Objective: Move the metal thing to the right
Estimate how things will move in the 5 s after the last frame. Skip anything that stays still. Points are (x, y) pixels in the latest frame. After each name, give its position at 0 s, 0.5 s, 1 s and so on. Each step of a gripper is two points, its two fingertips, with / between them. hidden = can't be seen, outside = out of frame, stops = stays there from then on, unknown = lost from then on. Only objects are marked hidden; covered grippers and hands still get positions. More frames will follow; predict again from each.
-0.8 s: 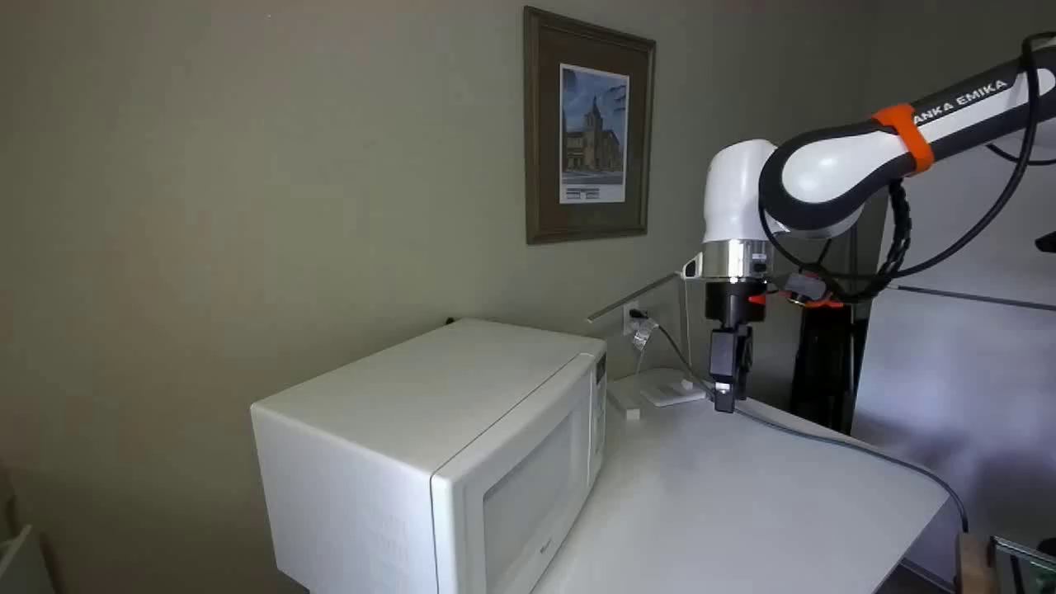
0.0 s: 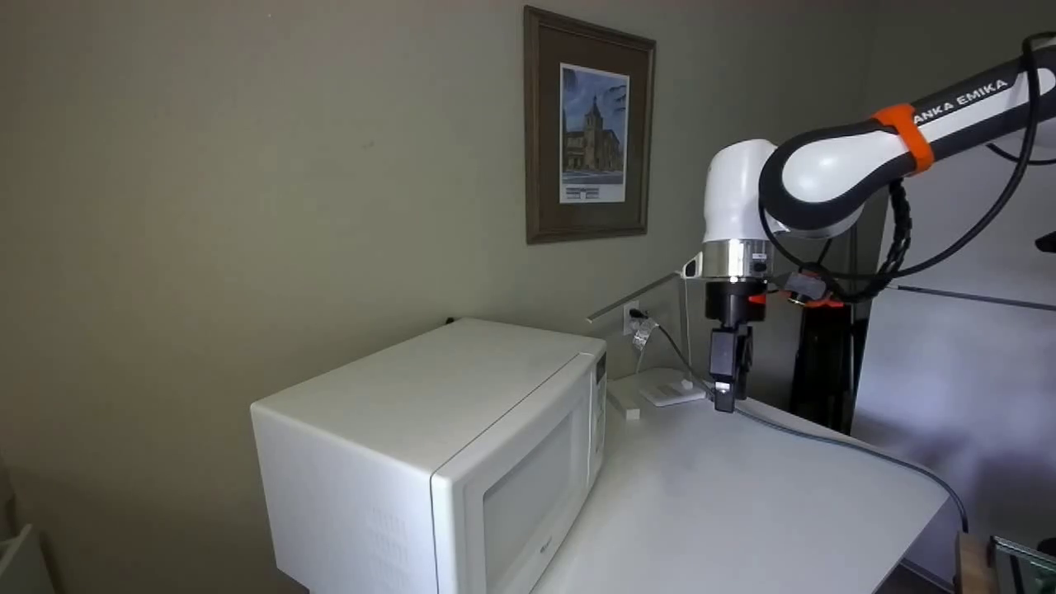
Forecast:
gripper: (738, 399)/(726, 412) (697, 348)/(674, 351) (687, 281)/(654, 282) (686, 267)/(653, 275) (685, 266)/(652, 274) (662, 265)/(632, 273) (634, 273)/(617, 280) (614, 283)/(612, 284) (605, 294)/(605, 294) (607, 302)/(607, 302) (610, 305)/(610, 305)

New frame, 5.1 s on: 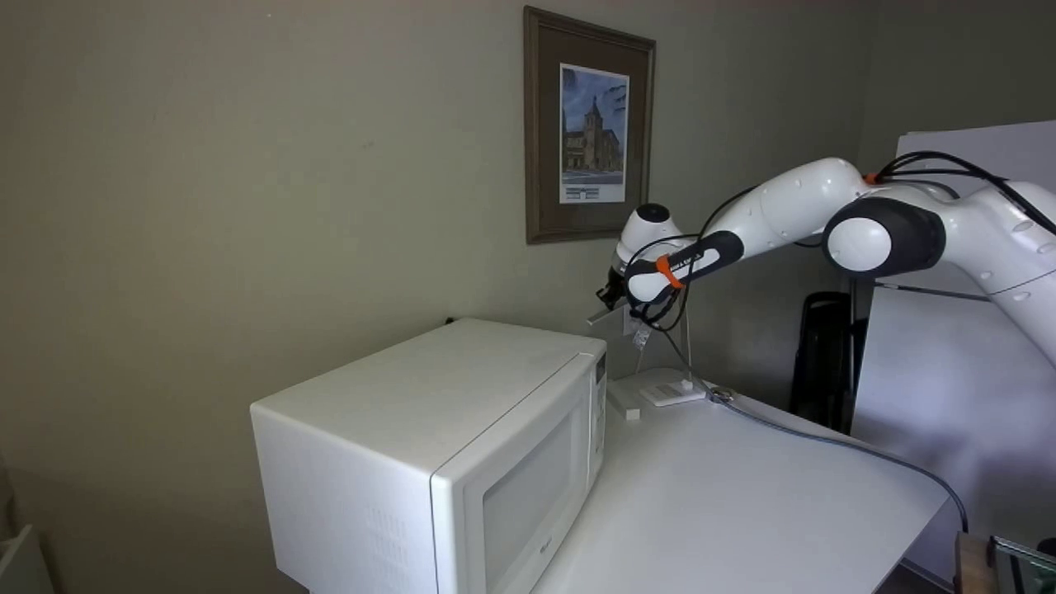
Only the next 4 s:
gripper: (610, 305)/(610, 306) (616, 313)/(615, 313) (628, 320)/(627, 320) (642, 327)/(641, 327) (656, 328)/(656, 329) (656, 324)/(656, 324) (647, 318)/(645, 319) (673, 300)/(659, 309) (686, 293)/(665, 304)

